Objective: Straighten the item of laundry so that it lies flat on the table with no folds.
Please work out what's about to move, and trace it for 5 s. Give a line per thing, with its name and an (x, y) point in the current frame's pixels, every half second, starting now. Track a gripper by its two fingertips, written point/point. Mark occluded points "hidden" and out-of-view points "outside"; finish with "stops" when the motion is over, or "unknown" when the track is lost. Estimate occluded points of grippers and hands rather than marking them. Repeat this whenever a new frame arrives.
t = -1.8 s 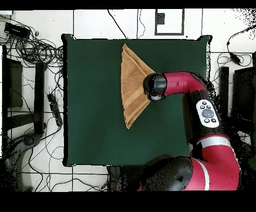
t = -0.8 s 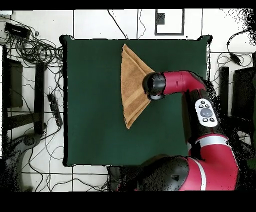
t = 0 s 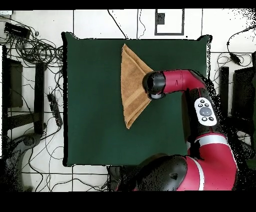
robot gripper: (150, 81)/(150, 87) (150, 81)/(150, 86) (150, 81)/(150, 86) (151, 80)/(151, 85) (152, 76)/(152, 82) (153, 73)/(153, 80) (154, 70)/(155, 76) (157, 58)/(157, 64) (161, 47)/(160, 54) (150, 57)/(150, 64) (140, 65)/(140, 71)

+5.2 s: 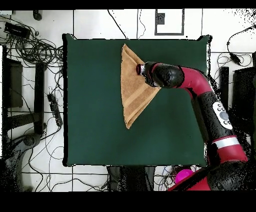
robot gripper: (136, 67)/(136, 73) (128, 68)/(130, 74) (127, 70)/(129, 75) (128, 69)/(129, 74) (130, 65)/(132, 71) (134, 63)/(135, 69) (135, 64)/(136, 70) (135, 66)/(136, 71) (136, 66)/(137, 71) (138, 64)/(139, 69) (140, 62)/(141, 67)

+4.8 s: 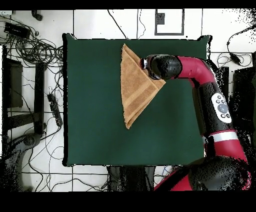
robot gripper: (140, 62)/(141, 68) (141, 62)/(142, 67) (142, 61)/(143, 66) (142, 60)/(143, 66) (138, 62)/(140, 68) (136, 66)/(138, 71) (134, 67)/(135, 72) (131, 69)/(133, 75) (129, 71)/(130, 77) (130, 70)/(130, 76) (133, 68)/(133, 74)

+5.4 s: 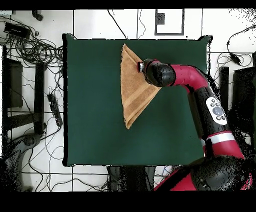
robot gripper: (138, 64)/(138, 70) (138, 64)/(138, 70) (138, 65)/(139, 71) (138, 64)/(139, 71) (136, 64)/(137, 71) (134, 65)/(135, 71) (132, 64)/(132, 70) (129, 59)/(129, 65) (127, 57)/(127, 63) (127, 59)/(127, 65) (127, 63)/(126, 69)

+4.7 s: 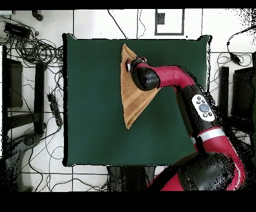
robot gripper: (127, 61)/(126, 67) (126, 65)/(126, 71) (127, 65)/(126, 71) (127, 65)/(126, 71) (127, 65)/(126, 71) (127, 65)/(127, 71) (129, 65)/(128, 70) (130, 65)/(130, 70) (130, 66)/(130, 70) (134, 67)/(134, 70) (132, 68)/(132, 70)

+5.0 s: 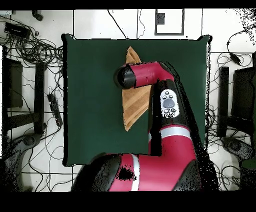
tan towel: (140, 87) (139, 87) (139, 86) (138, 85) (136, 84) (135, 85) (134, 88) (133, 89) (131, 90) (132, 92) (127, 95)
robot gripper: (132, 68)/(132, 70) (130, 68)/(130, 70) (129, 68)/(130, 70) (128, 66)/(129, 68) (126, 66)/(127, 68) (125, 68)/(126, 70) (124, 71)/(125, 74) (120, 74)/(121, 76) (118, 75)/(118, 77) (118, 78)/(119, 80) (110, 81)/(111, 83)

